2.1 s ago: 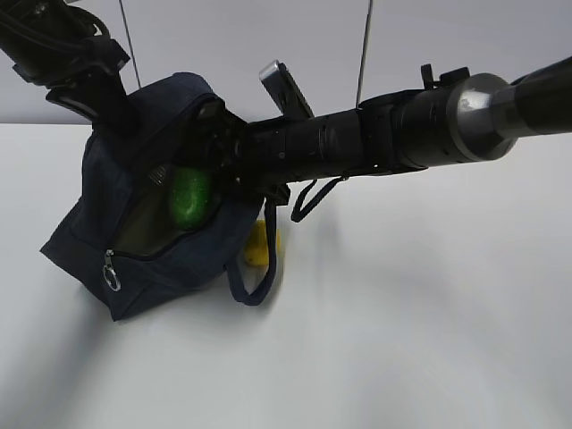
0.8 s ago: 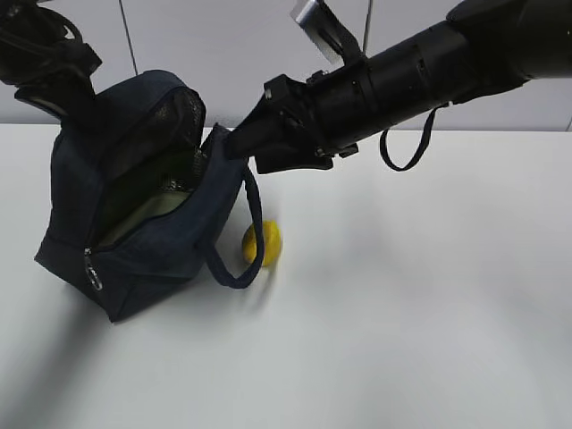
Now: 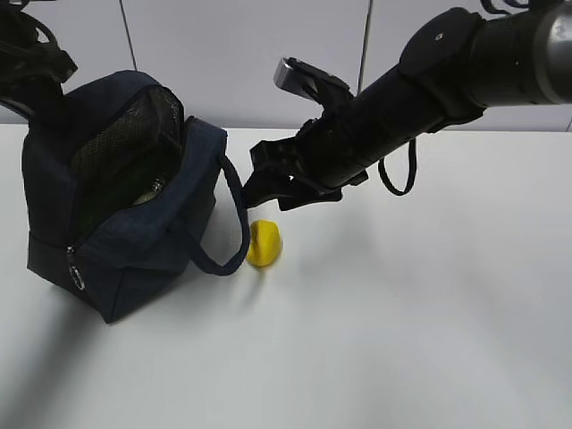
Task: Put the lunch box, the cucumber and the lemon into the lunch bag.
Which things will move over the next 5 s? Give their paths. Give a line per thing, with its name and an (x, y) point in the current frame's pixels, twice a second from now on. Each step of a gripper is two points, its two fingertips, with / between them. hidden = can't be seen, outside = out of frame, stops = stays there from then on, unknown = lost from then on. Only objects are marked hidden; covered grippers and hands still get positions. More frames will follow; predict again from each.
navy lunch bag: (120, 197) (104, 197) (104, 197) (104, 197) (104, 197) (104, 197) (104, 197) (106, 197) (110, 197) stops
yellow lemon: (262, 243) (262, 243) (260, 243) (259, 244) (258, 238) (261, 221) (260, 201) (230, 148) (174, 159) (147, 155) (118, 183)
robot's left gripper: (67, 130)/(67, 130) (49, 129)/(50, 129) (49, 130)/(50, 130) (52, 129)/(52, 129) (52, 129)/(53, 129) (52, 129)/(53, 129) (53, 129)/(54, 129) (59, 128)/(60, 128) (66, 127)/(67, 127) stops
robot's right gripper: (244, 202)/(275, 204) (244, 222)/(276, 229) (248, 223)/(279, 232) (244, 234)/(274, 243) (242, 239)/(271, 250) (242, 244)/(261, 251) (253, 202)/(273, 208) (233, 145)/(254, 153) (148, 156)/(170, 167) (141, 156)/(161, 169) (119, 137)/(148, 155)

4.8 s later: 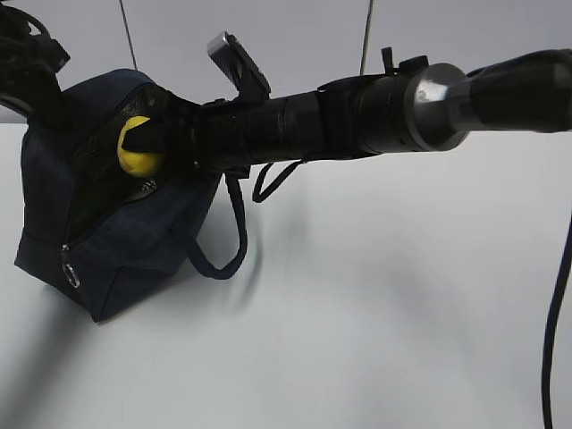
navy lunch bag: (113, 197) (113, 197) (113, 197) (113, 197) (113, 197) (113, 197) (112, 197) (125, 196) (176, 192) (227, 189) (268, 191)
yellow lemon: (140, 147) (101, 211) (90, 231) (84, 241) (84, 241) (84, 241) (84, 241) (84, 241) hidden hidden hidden
pale green lunch box: (122, 225) (122, 225) (122, 225) (122, 225) (122, 225) (122, 225) (122, 225) (136, 224) (182, 222) (229, 219) (269, 219)
robot's left gripper: (68, 127)/(69, 127) (68, 127)/(69, 127) (68, 127)/(69, 127) (68, 127)/(69, 127) (68, 127)/(69, 127) (68, 127)/(69, 127) (68, 127)/(69, 127) (68, 127)/(69, 127) (92, 118)/(93, 118) (168, 125)/(169, 125) (243, 134)/(244, 134)
robot's right gripper: (126, 142)/(150, 157) (117, 138)/(146, 156) (122, 129)/(147, 148) (137, 82)/(151, 109) (183, 121)/(204, 129) (183, 173)/(209, 174) (172, 178)/(206, 187) (176, 193)/(192, 199) (196, 174)/(196, 174) (278, 155)/(278, 155) (344, 150)/(345, 150)

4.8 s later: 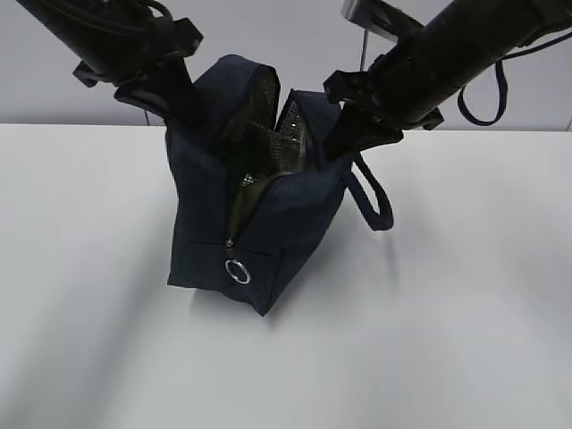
navy lunch bag: (253, 187) (284, 195) (316, 203) (315, 202) (317, 213) (320, 216) (327, 213) stops
pale green lunch box: (253, 217) (287, 221) (321, 225) (319, 225) (320, 232) (324, 234) (334, 232) (340, 231) stops
robot's left gripper: (203, 123)/(203, 123) (277, 150)/(278, 150) (281, 151)/(282, 151) (266, 155)/(272, 154) (254, 156)/(277, 154) (242, 161)/(269, 161) (225, 124)/(253, 126) (231, 83)/(259, 87) (254, 137)/(279, 149) (260, 129)/(284, 142) (261, 128)/(285, 141)
robot's right gripper: (327, 152)/(327, 153) (355, 145)/(356, 145) (363, 149)/(363, 149) (352, 146)/(353, 146) (338, 155)/(352, 155) (327, 124)/(352, 125) (366, 43)/(393, 44) (432, 64)/(463, 61) (436, 218)/(462, 203) (405, 305)/(425, 281) (366, 318)/(385, 302)

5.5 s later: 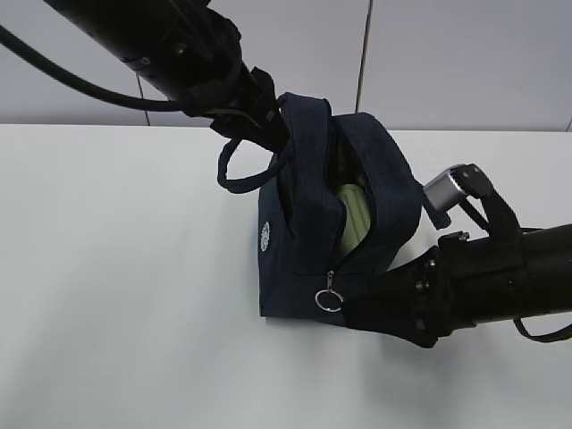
robot's left gripper: (261, 128)/(285, 141) (258, 126)/(282, 140) (258, 121)/(282, 135) (259, 116)/(283, 130) (257, 115)/(281, 129) stops
robot's right gripper: (345, 317)/(366, 296) (352, 321)/(369, 288) (353, 320)/(369, 286) (339, 314)/(358, 289) (330, 317)/(348, 293) (316, 329)/(333, 302) (318, 320)/(335, 296) (317, 326)/(334, 303) (308, 321)/(324, 302) (312, 315)/(320, 306) (314, 311)/(316, 309)

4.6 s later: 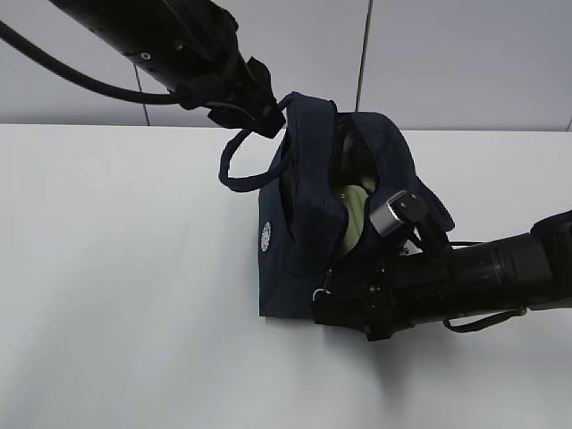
robot's left gripper: (256, 111)/(280, 126) (256, 111)/(280, 126) (256, 117)/(279, 132) (270, 167)/(296, 175) (297, 174)/(329, 182) (296, 190)/(332, 200) (298, 208)/(328, 217) (308, 214)/(309, 214) (305, 214)/(305, 214) (304, 222)/(304, 222) (304, 222)/(304, 222)
robot's right gripper: (312, 314)/(320, 306) (315, 311)/(316, 309) (315, 310)/(315, 310) (314, 310)/(314, 310) (314, 310)/(314, 310) (314, 310)/(314, 310) (312, 308)/(312, 308) (309, 308)/(309, 308) (300, 304)/(300, 304) stops

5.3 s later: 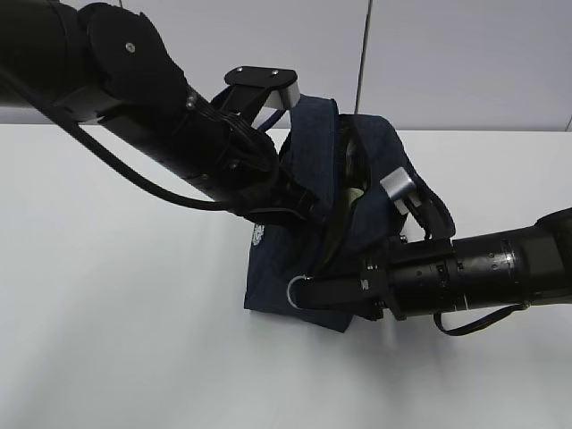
navy lunch bag: (324, 214) (316, 218) (310, 219) (307, 219) (305, 222) (303, 223) (301, 223) (296, 222) (291, 220) stops
robot's left gripper: (304, 222)/(304, 222) (302, 224)/(302, 224) (302, 224)/(302, 224) (287, 214)/(287, 214) (253, 215)/(285, 225) (233, 182)/(265, 197) (195, 220)/(228, 239) (207, 223)/(239, 242) (215, 208)/(247, 225) (229, 211)/(254, 220) (244, 228)/(246, 229)
robot's right gripper: (296, 298)/(296, 298) (295, 283)/(295, 283) (292, 243)/(292, 243) (292, 247)/(292, 247) (290, 249)/(290, 249) (289, 244)/(289, 244) (288, 233)/(288, 233) (283, 209)/(283, 209) (280, 193)/(280, 193) stops

